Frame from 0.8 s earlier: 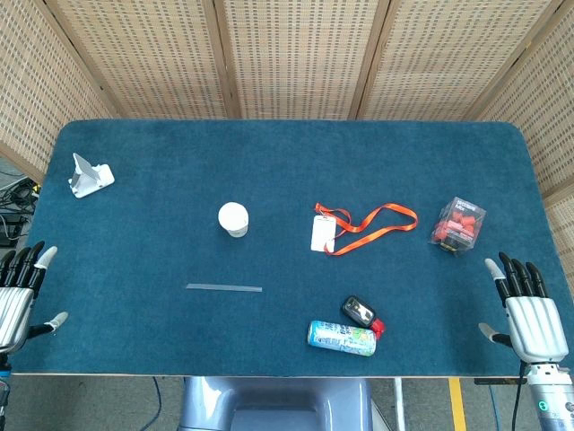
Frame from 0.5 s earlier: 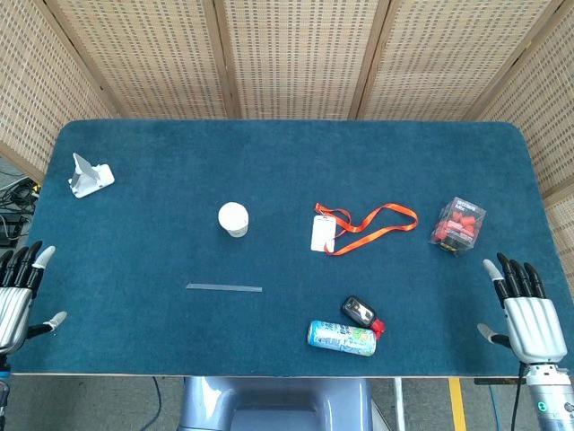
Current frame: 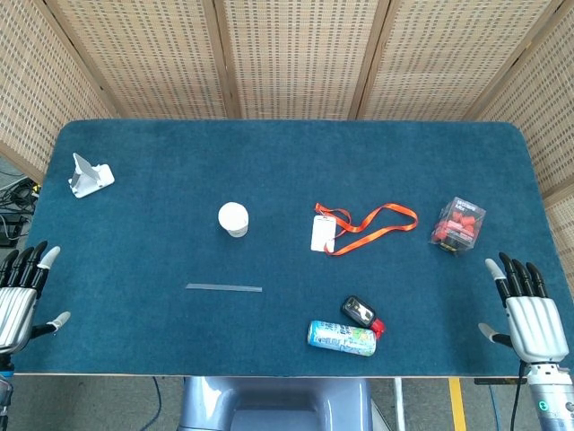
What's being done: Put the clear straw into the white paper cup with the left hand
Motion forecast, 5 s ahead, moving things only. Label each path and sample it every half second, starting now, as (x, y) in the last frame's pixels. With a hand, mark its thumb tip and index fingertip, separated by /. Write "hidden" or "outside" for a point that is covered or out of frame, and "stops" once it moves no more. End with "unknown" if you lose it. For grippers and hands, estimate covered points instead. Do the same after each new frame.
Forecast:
left robot hand: (69, 314)/(58, 249) (81, 311)/(74, 244) (144, 293)/(149, 249) (192, 285)/(203, 257) (218, 287)/(227, 266) (234, 291)/(243, 274) (239, 295)/(248, 278) (240, 295)/(248, 280) (240, 295)/(247, 283) (237, 295)/(243, 285) (234, 295)/(240, 285)
right robot hand: (480, 325)/(487, 260) (481, 325)/(489, 260) (483, 324)/(494, 258) (485, 323)/(497, 257) (486, 322)/(500, 256) (488, 321)/(503, 256) stops

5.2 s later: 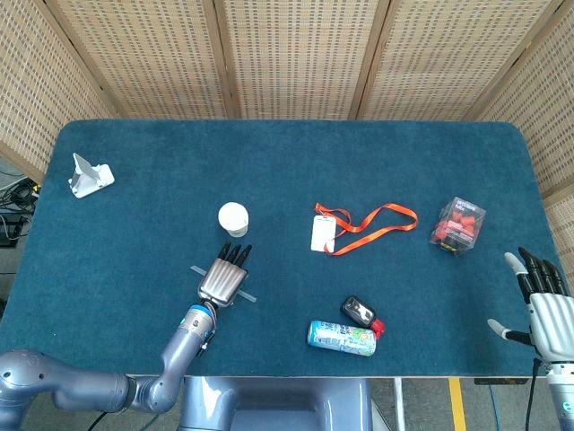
clear straw: (223, 284) (221, 276) (225, 253) (232, 222) (242, 208) (249, 212) (245, 214) (243, 215) (243, 204) stops
left robot hand: (233, 295)/(239, 285) (232, 288)/(237, 276) (238, 263)/(241, 253) (249, 228)/(251, 219) (260, 208)/(261, 199) (265, 210)/(265, 202) (257, 213)/(257, 205) (248, 216)/(250, 205) (243, 219)/(239, 174) (220, 207)/(213, 155) (155, 226)/(149, 171)
right robot hand: (489, 321)/(506, 254) (491, 320)/(510, 253) (494, 318)/(515, 251) (502, 316)/(524, 249) (507, 313)/(530, 248) (507, 312)/(530, 248) (506, 312)/(528, 249) (504, 312)/(526, 249) stops

